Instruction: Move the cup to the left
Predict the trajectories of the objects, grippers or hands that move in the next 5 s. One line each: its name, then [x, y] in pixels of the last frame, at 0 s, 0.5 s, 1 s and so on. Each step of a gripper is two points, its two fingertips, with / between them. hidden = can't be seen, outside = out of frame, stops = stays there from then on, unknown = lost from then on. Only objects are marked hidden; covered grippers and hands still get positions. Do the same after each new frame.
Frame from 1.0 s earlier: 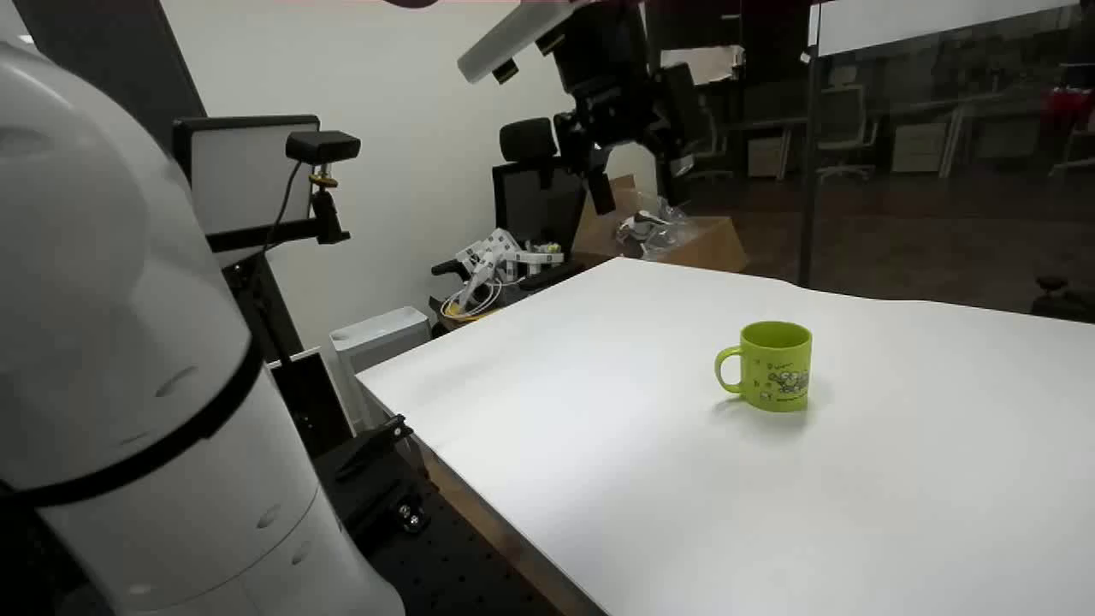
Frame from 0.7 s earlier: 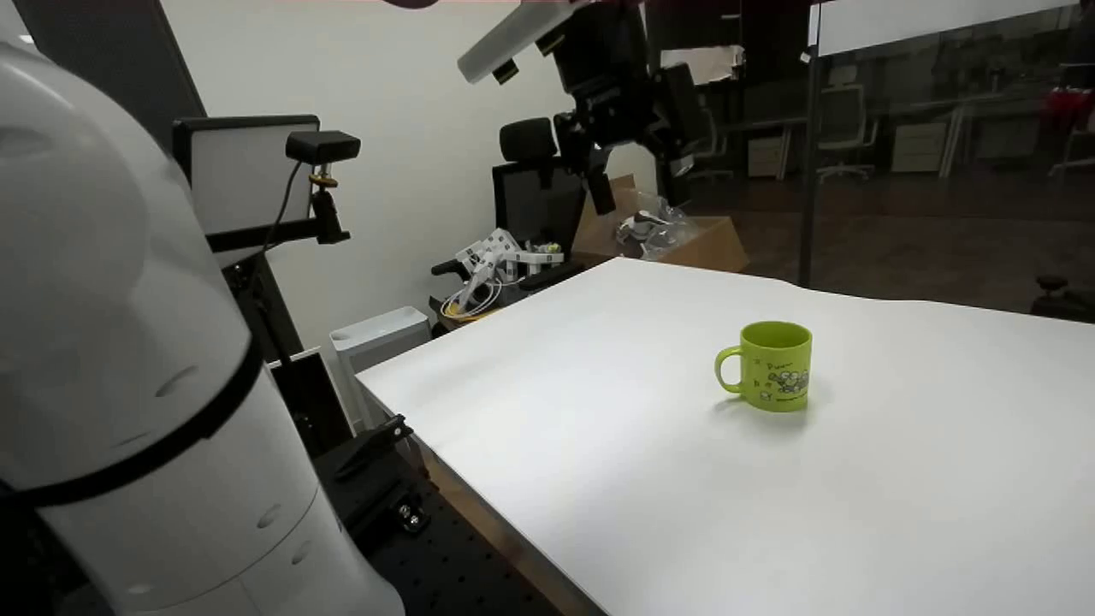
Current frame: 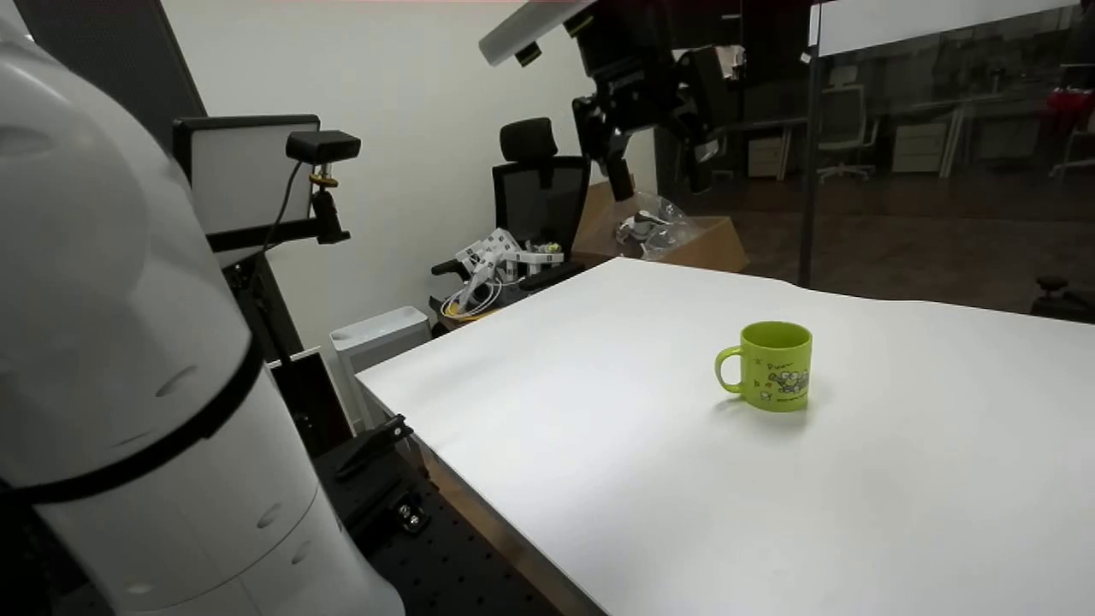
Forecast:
gripper: [701, 188]/[628, 197] [786, 175]/[699, 176] [793, 185]/[707, 184] [807, 182]/[720, 184] [815, 265]/[739, 260] [783, 306]/[716, 299] [784, 318]/[718, 309] [789, 335]/[724, 324] [781, 337]/[721, 328] [768, 338]/[740, 334] [759, 335]/[752, 334]

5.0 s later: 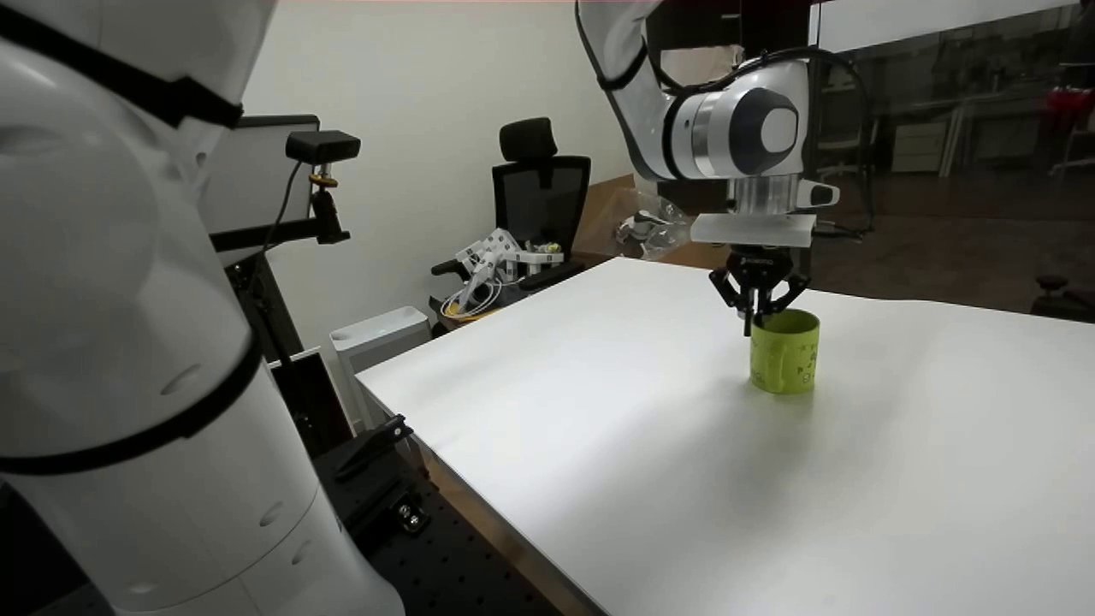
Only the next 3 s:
green mug: [784, 352] [778, 351] [746, 344] [699, 335] stops
gripper: [759, 335]/[752, 334] [757, 335]/[751, 334] [721, 329]/[716, 328] [676, 323]/[671, 323] [674, 324]/[658, 323] [688, 311]/[646, 309] [682, 268]/[631, 269]

